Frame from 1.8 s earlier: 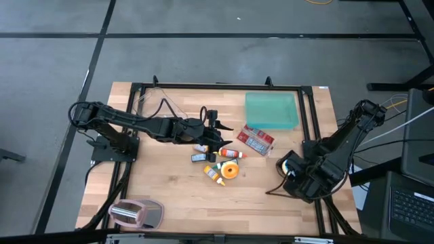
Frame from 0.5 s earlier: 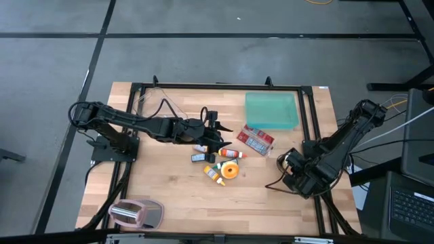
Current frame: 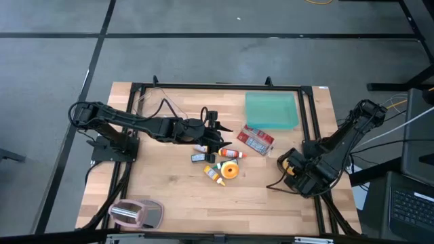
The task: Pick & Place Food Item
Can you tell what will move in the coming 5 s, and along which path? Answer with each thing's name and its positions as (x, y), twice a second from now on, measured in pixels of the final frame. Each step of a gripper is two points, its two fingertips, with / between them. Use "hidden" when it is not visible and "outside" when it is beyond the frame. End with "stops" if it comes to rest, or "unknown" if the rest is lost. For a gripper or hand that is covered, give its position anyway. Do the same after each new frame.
orange and yellow tape roll: (230, 170) (230, 170) (230, 170) (230, 170) (230, 170) (230, 170) (230, 170) (239, 168) (249, 154) (252, 152) (253, 153)
robot's left gripper: (233, 132)/(232, 142) (233, 132)/(232, 142) (232, 132)/(231, 142) (221, 147)/(221, 155) (228, 158)/(229, 166) (228, 160)/(228, 168) (226, 162)/(227, 169) (238, 163)/(238, 164) (249, 147)/(249, 148) (248, 143)/(248, 143) (248, 149)/(248, 150)
robot's right gripper: (295, 169)/(295, 169) (292, 173)/(294, 172) (284, 172)/(291, 163) (269, 148)/(276, 139) (266, 149)/(273, 141) (265, 154)/(272, 146) (265, 153)/(271, 145) (264, 153)/(271, 145) (262, 152)/(268, 144) (258, 161)/(265, 151) (255, 158)/(262, 148)

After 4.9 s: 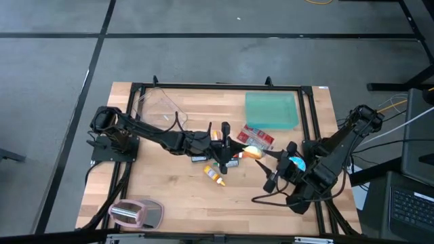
orange and yellow tape roll: (252, 152) (255, 153) (259, 154) (262, 155) (276, 158) (288, 161) (286, 162) (279, 168) (277, 175) (269, 165) (270, 154)
robot's left gripper: (248, 147)/(248, 148) (248, 152)/(247, 153) (245, 141)/(245, 147) (238, 132)/(238, 143) (238, 133)/(238, 143) (239, 134)/(239, 144) stops
robot's right gripper: (256, 159)/(262, 150) (254, 156)/(259, 148) (256, 155)/(256, 154) (265, 156)/(266, 156) (292, 164)/(292, 164) (292, 164)/(292, 164) (291, 163)/(291, 163) (272, 178)/(272, 178) (280, 178)/(280, 177) (275, 169)/(275, 169) (273, 152)/(273, 152)

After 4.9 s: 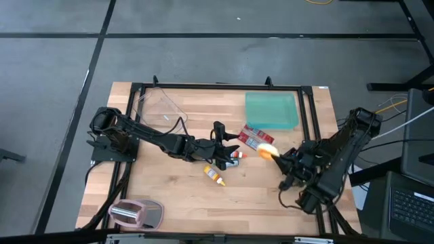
orange and yellow tape roll: (268, 152) (278, 162) (286, 169) (263, 172) (269, 223) (278, 199) (287, 174) (292, 166) (294, 168) stops
robot's left gripper: (240, 136)/(240, 145) (241, 138)/(241, 147) (242, 137)/(242, 145) (244, 142)/(243, 150) (243, 148)/(242, 157) (240, 145)/(240, 153) stops
robot's right gripper: (273, 154)/(273, 154) (287, 166)/(287, 166) (291, 168)/(291, 168) (268, 172)/(268, 171) (267, 212)/(267, 212) (274, 179)/(274, 179) (294, 170)/(294, 169) (299, 161)/(300, 161) (301, 161)/(301, 161) (300, 160)/(300, 160) (300, 163)/(305, 158)

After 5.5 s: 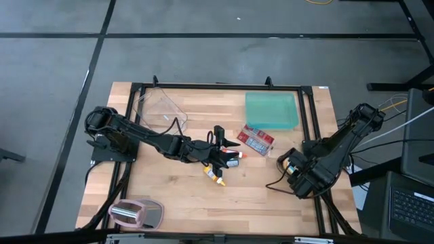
robot's right gripper: (299, 171)/(306, 162) (295, 173)/(303, 163) (289, 176)/(296, 166) (287, 179)/(293, 170) (289, 178)/(295, 169) (288, 178)/(294, 170) (290, 177)/(296, 169) (294, 172)/(295, 171) (295, 169)/(296, 168) stops

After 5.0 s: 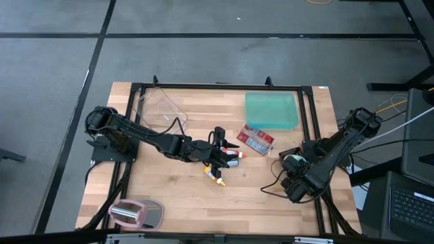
robot's left gripper: (239, 147)/(238, 155) (239, 147)/(238, 155) (239, 147)/(238, 154) (238, 148)/(238, 156) (230, 148)/(230, 156) (227, 136)/(227, 142) (232, 132)/(232, 135) (234, 129)/(237, 134) (236, 136)/(239, 140) (239, 137)/(241, 140) (238, 144)/(238, 145)
robot's right gripper: (293, 171)/(296, 167) (291, 175)/(298, 166) (290, 173)/(297, 163) (269, 157)/(277, 146) (263, 130)/(274, 120) (262, 122)/(273, 113) (262, 121)/(273, 112) (261, 124)/(272, 115) (261, 125)/(271, 116) stops

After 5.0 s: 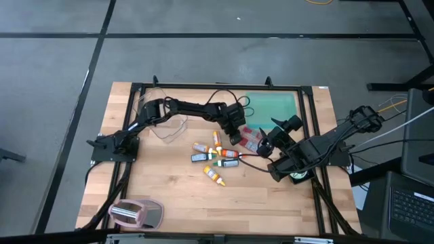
red blister pack: (254, 141) (254, 163) (258, 150) (266, 129) (269, 109) (268, 100) (270, 106) (270, 109) (271, 112) stops
robot's left gripper: (238, 144)/(238, 145) (239, 157)/(239, 157) (255, 141)/(255, 141) (267, 124)/(267, 124) (271, 107)/(271, 107) (271, 97)/(271, 97) (267, 102)/(267, 102) (264, 103)/(264, 103) (264, 105)/(264, 106) (261, 99)/(262, 105) (240, 120)/(238, 128)
robot's right gripper: (260, 128)/(270, 118) (260, 129)/(270, 119) (260, 129)/(270, 119) (260, 129)/(270, 119) (260, 129)/(270, 119) (258, 130)/(268, 120) (258, 130)/(268, 120) (258, 131)/(268, 121) (258, 132)/(268, 122) (258, 132)/(267, 122) (251, 129)/(261, 119)

